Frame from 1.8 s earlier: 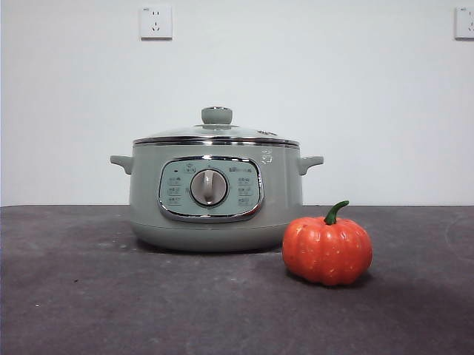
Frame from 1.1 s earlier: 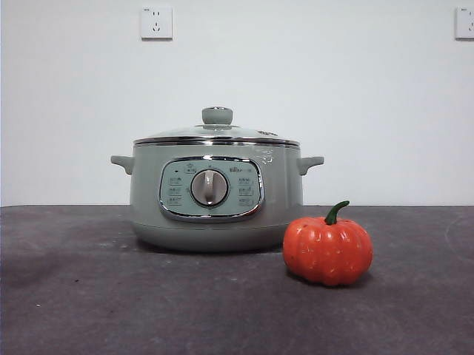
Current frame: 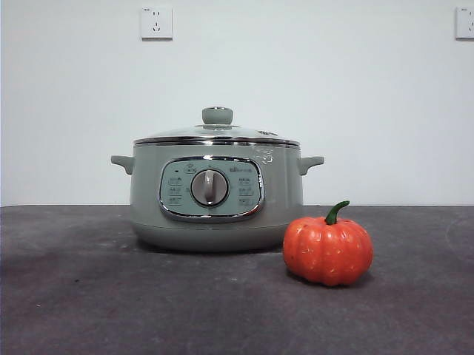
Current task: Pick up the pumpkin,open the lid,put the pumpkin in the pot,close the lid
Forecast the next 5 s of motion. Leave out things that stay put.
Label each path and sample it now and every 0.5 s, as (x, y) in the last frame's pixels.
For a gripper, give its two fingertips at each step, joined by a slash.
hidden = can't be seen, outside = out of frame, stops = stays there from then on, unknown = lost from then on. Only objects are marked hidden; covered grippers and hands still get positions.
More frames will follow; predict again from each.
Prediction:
orange pumpkin: (327, 249) (327, 249) (327, 249) (327, 249) (333, 209) (355, 101) (399, 5) (414, 0) (414, 0) (414, 0) (376, 6)
glass lid with knob: (217, 131) (217, 131) (217, 131) (217, 131) (217, 131) (217, 131) (217, 131) (217, 131) (217, 131) (212, 125) (166, 50)
left gripper: outside outside outside outside outside (46, 13)/(87, 1) (153, 60)/(194, 35) (196, 112)/(237, 101) (204, 124)/(236, 120) (199, 112)/(226, 107) outside
right gripper: outside outside (317, 144)/(380, 167) (291, 232)/(358, 234) (297, 213)/(368, 210) (321, 99)/(393, 103) (355, 0)/(428, 16) outside outside outside (320, 0)/(388, 24)

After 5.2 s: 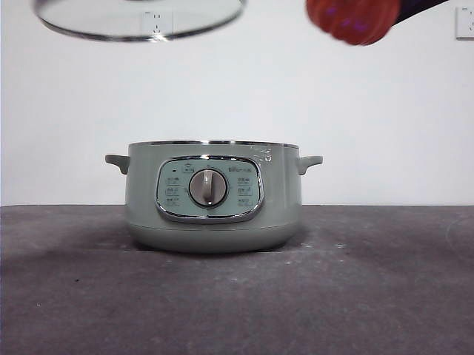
orange pumpkin: (353, 9) (263, 69) (228, 162) hidden hidden hidden hidden hidden hidden hidden hidden
glass lid with knob: (140, 7) hidden hidden hidden hidden (122, 17) (179, 65) (202, 115) (209, 126) (217, 126) (211, 127)
left gripper: outside outside outside outside outside outside (164, 44)/(195, 39) (190, 99)/(216, 94) (198, 115)/(224, 111) (206, 116)/(233, 112) (201, 118)/(227, 114)
right gripper: (320, 0)/(388, 24) (236, 68)/(289, 80) (206, 165)/(251, 167) (191, 184)/(247, 185) (187, 135)/(239, 133) outside outside outside outside outside outside

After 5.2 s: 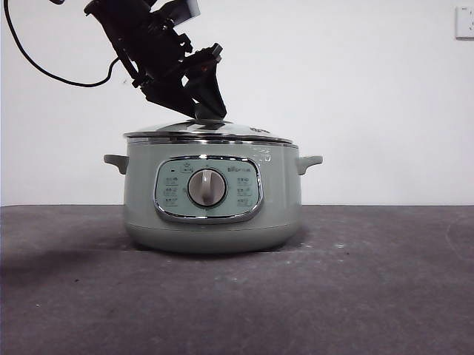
left gripper: (198, 119)/(224, 115) (201, 120)/(228, 116) (199, 122)/(226, 118) (184, 94)/(224, 80) outside outside outside outside outside outside outside

